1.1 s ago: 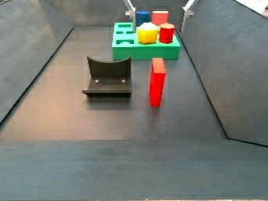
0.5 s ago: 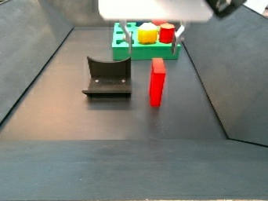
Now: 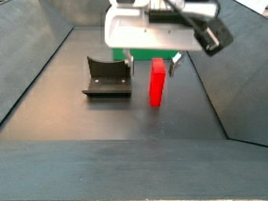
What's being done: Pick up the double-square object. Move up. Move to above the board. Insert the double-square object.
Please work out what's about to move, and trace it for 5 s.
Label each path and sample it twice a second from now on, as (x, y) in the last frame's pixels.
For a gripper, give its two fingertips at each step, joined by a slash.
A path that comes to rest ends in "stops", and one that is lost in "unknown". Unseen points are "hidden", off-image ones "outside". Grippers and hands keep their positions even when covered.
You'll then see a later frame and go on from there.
red double-square block: (157, 82) (150, 80) (151, 80) (152, 75) (156, 61) (165, 35) (171, 13) hidden hidden hidden hidden
gripper: (134, 74)/(168, 75) (142, 74)/(157, 75) (143, 75)/(158, 75) (142, 71)/(158, 71) (146, 54)/(163, 54) (154, 30)/(172, 30) outside outside outside outside outside

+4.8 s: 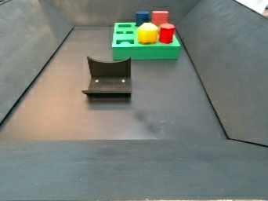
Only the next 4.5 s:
red double-square block: hidden hidden hidden (124, 0) (124, 1) (125, 4) (123, 6) (123, 13) (124, 17) (128, 23)
gripper: outside outside outside outside outside outside outside/(123, 1) (124, 10)/(124, 13) (125, 11)/(124, 15) (131, 20)/(131, 24)

